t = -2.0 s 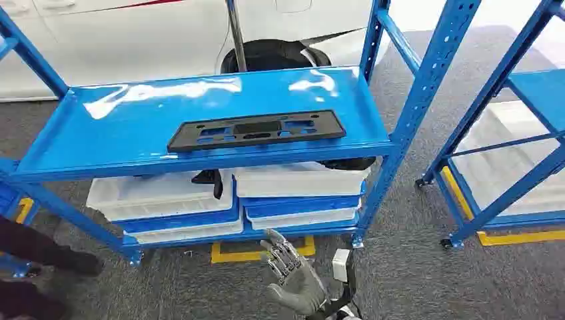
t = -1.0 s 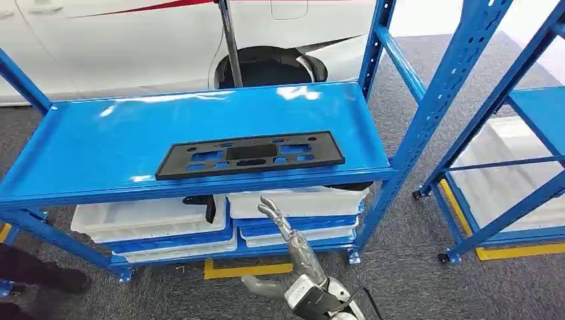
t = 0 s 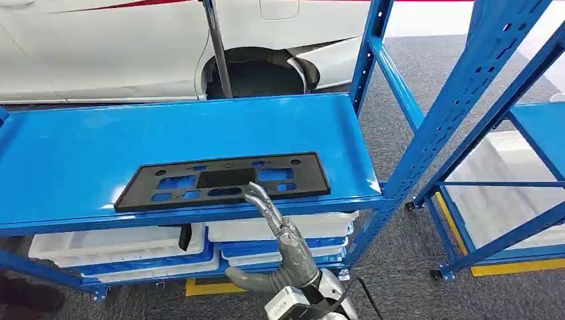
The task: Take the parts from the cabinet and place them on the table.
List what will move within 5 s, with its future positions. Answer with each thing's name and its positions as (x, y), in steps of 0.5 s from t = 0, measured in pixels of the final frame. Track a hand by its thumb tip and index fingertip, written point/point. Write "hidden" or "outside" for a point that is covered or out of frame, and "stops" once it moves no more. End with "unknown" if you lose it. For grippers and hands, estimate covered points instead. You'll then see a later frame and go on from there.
right robot hand: (227, 272)/(245, 196) (221, 273)/(224, 210) (215, 276)/(205, 224) (213, 283)/(192, 240) (220, 282)/(195, 241) (224, 271)/(194, 234) (225, 259)/(195, 224) (227, 247)/(197, 213) (228, 235)/(199, 202) (240, 227)/(213, 192) (252, 219)/(228, 183)

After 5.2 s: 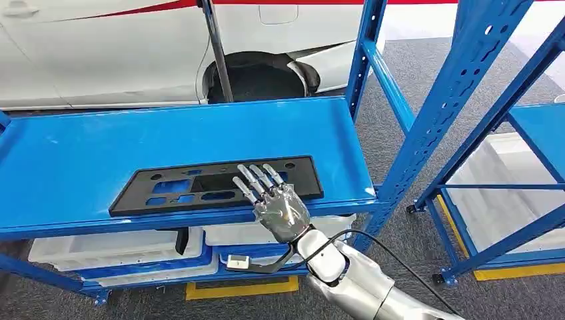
black plastic license plate holder: (219, 186) (219, 186) (219, 186) (219, 186) (219, 186) (219, 186) (213, 188) (206, 189) (203, 193) (216, 199) (209, 205)
right robot hand: (257, 216)/(234, 179) (249, 218)/(223, 182) (243, 220)/(215, 184) (242, 219)/(214, 183) stops

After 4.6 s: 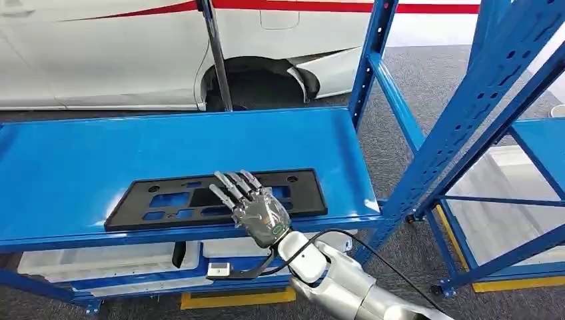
black plastic license plate holder: (219, 200) (207, 207) (222, 208) (211, 207) stops
right robot hand: (240, 222)/(210, 186) (240, 222)/(210, 186) (240, 222)/(209, 187) (238, 223)/(227, 205) (238, 223)/(228, 206) (238, 222)/(221, 197) (238, 222)/(214, 187) (237, 220)/(213, 186) (235, 219)/(213, 184) (234, 218)/(219, 195) (233, 218)/(224, 207)

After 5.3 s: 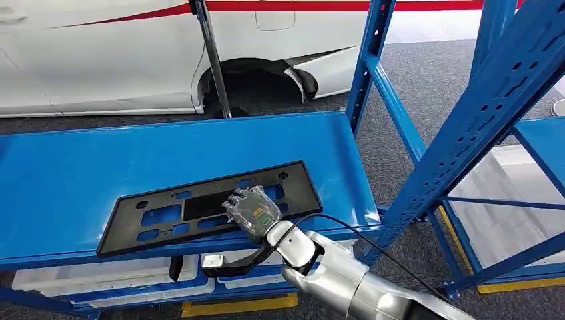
black plastic license plate holder: (210, 207) (195, 151) (298, 86) (461, 90) (477, 115) (470, 121) (462, 126) (439, 126) (408, 120) (397, 123) (409, 130)
right robot hand: (233, 218)/(224, 208) (247, 193)/(248, 176) (313, 158)/(338, 149) (406, 146)/(445, 151) (454, 170)/(499, 175) (445, 182)/(488, 186) (436, 193)/(476, 197) (404, 201)/(442, 202) (357, 204)/(392, 202) (341, 209)/(376, 208) (361, 205)/(391, 206)
human hand on the right: outside outside outside outside outside outside outside outside outside (39, 140)/(45, 150) (74, 123)/(79, 133)

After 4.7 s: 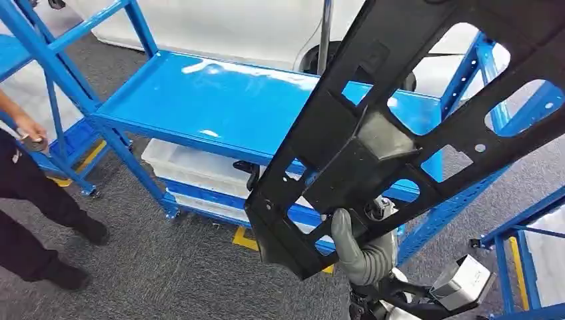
black plastic license plate holder: (395, 124) (419, 134) (456, 128) (480, 129) (489, 133) (492, 138) stops
right robot hand: (340, 210)/(373, 209) (374, 202)/(403, 204) (420, 183)/(448, 191) (453, 176)/(483, 187) (463, 181)/(493, 194) (467, 186)/(496, 198) (469, 187)/(497, 200) stops
human hand on the right: (39, 140)/(45, 150) (97, 112)/(102, 121) (145, 95)/(148, 104) (194, 80)/(196, 88) (236, 72)/(237, 80) (279, 70)/(278, 78) (320, 69)/(319, 77) (371, 79)/(368, 86) (421, 89)/(417, 96) outside outside
left robot hand (second robot): outside outside outside (25, 92)/(37, 103) (76, 74)/(87, 86) (127, 54)/(136, 67) (175, 43)/(182, 56) (226, 36)/(231, 49) (275, 31)/(278, 44) (323, 34)/(323, 48) (373, 38)/(370, 53)

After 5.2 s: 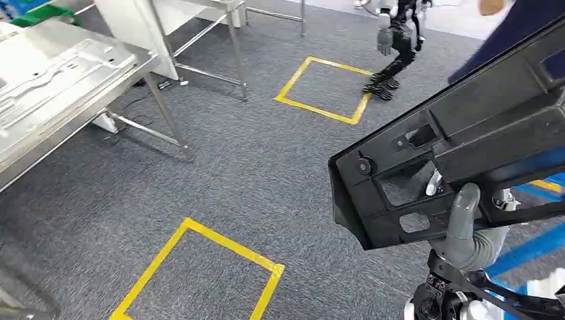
right robot hand: (471, 185)/(500, 199) (472, 186)/(501, 200) (471, 184)/(501, 198) (476, 179)/(505, 194) (477, 179)/(506, 194) (480, 182)/(509, 196) (481, 183)/(510, 197) (485, 184)/(514, 199) (485, 184)/(514, 199) (485, 182)/(514, 197) (476, 179)/(506, 193)
left robot hand (second robot): (392, 40)/(389, 55) (447, 59)/(441, 73) outside outside outside outside outside outside outside outside outside

